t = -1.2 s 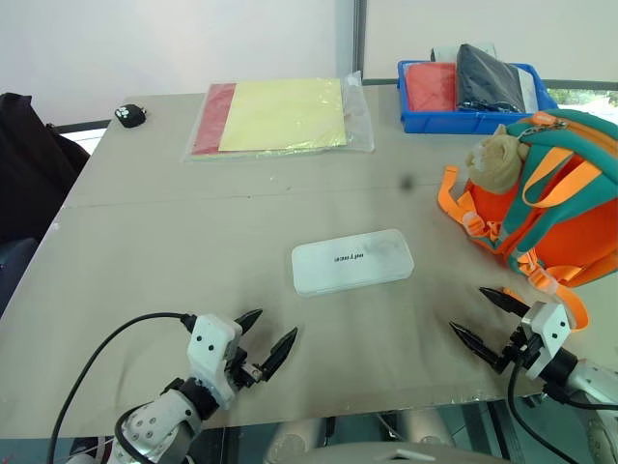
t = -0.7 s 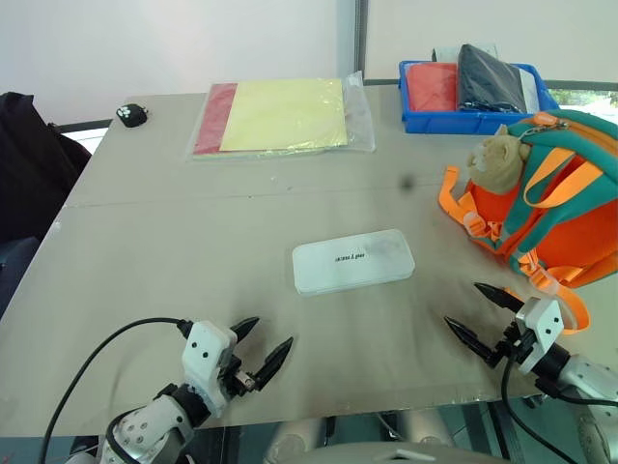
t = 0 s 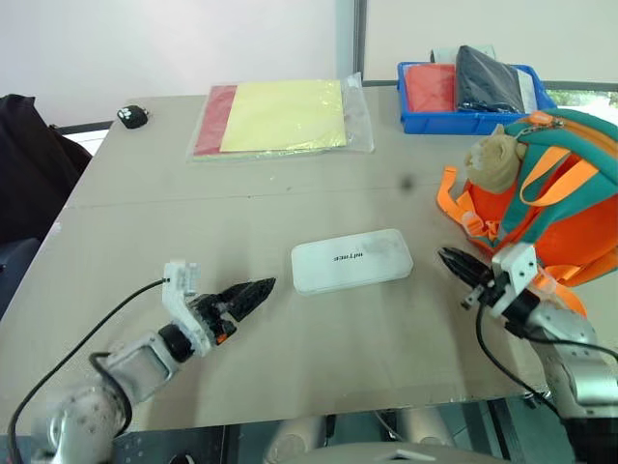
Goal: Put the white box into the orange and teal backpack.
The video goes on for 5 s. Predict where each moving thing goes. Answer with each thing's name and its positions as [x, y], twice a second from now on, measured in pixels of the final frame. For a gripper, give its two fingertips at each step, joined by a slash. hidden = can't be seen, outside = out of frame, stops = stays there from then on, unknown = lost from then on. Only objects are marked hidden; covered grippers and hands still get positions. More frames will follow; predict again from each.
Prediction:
white flat box: [352, 262] [352, 262] [354, 264] [356, 264] [351, 260] [329, 250] [304, 235] [282, 217] [254, 197] [248, 180] [281, 175]
orange and teal backpack: [552, 198] [552, 198] [552, 198] [552, 198] [552, 198] [552, 198] [550, 197] [516, 195] [439, 195] [417, 193] [424, 189]
beige plush keychain: [495, 162] [495, 162] [495, 162] [495, 162] [495, 162] [493, 162] [488, 161] [447, 169] [353, 195] [344, 205] [358, 213]
left gripper: [267, 282]/[275, 278] [289, 271]/[302, 254] [304, 275]/[320, 256] [316, 275]/[332, 258] [323, 268]/[335, 256] [307, 257]/[315, 248] [282, 243]/[289, 235] [262, 225]/[269, 218] [236, 205]/[242, 199] [233, 189]/[239, 187] [270, 183]/[275, 190]
right gripper: [438, 251]/[443, 247] [411, 244]/[414, 238] [406, 250]/[408, 245] [411, 261]/[413, 255] [407, 269]/[410, 262] [428, 278]/[450, 264] [458, 257]/[504, 243] [437, 224]/[480, 221] [369, 259]/[390, 254] [368, 257]/[374, 253] [373, 242]/[377, 238]

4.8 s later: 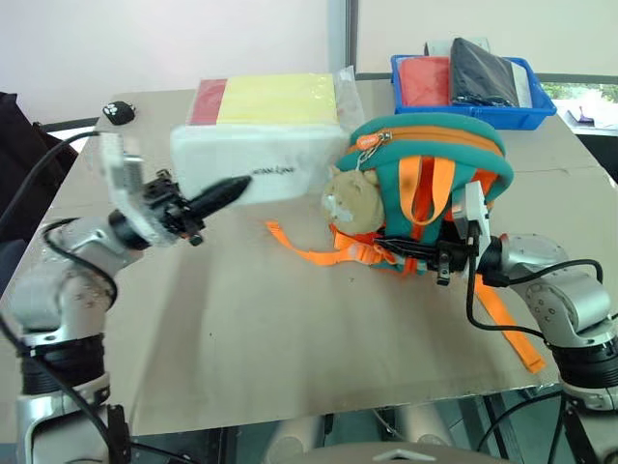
white flat box: [261, 164] [311, 190] hidden hidden hidden hidden hidden hidden hidden hidden hidden
orange and teal backpack: [423, 188] [426, 190] [431, 186] [419, 190] [421, 189] [414, 188] [404, 187] [394, 186] [401, 191] [408, 192] [409, 195]
beige plush keychain: [353, 201] [366, 231] [369, 206] [348, 206] [355, 202] [340, 193] [310, 184] [281, 175] [303, 223] [311, 232] [309, 236]
left gripper: [245, 173]/[252, 177] [307, 198]/[309, 209] [384, 184]/[391, 196] [332, 155]/[345, 175] [335, 194]/[350, 213] [328, 193]/[344, 206] [302, 182]/[313, 193] [276, 172]/[282, 179] [305, 221]/[311, 228] [291, 231]/[305, 247] [261, 235]/[287, 264]
right gripper: [373, 242]/[377, 238] [375, 243]/[379, 238] [378, 236]/[382, 231] [375, 237]/[379, 233] [372, 235]/[376, 231] [368, 233]/[371, 229] [364, 233]/[368, 228] [360, 232]/[364, 227] [361, 231]/[365, 227] [371, 235]/[375, 231] [387, 243]/[391, 239]

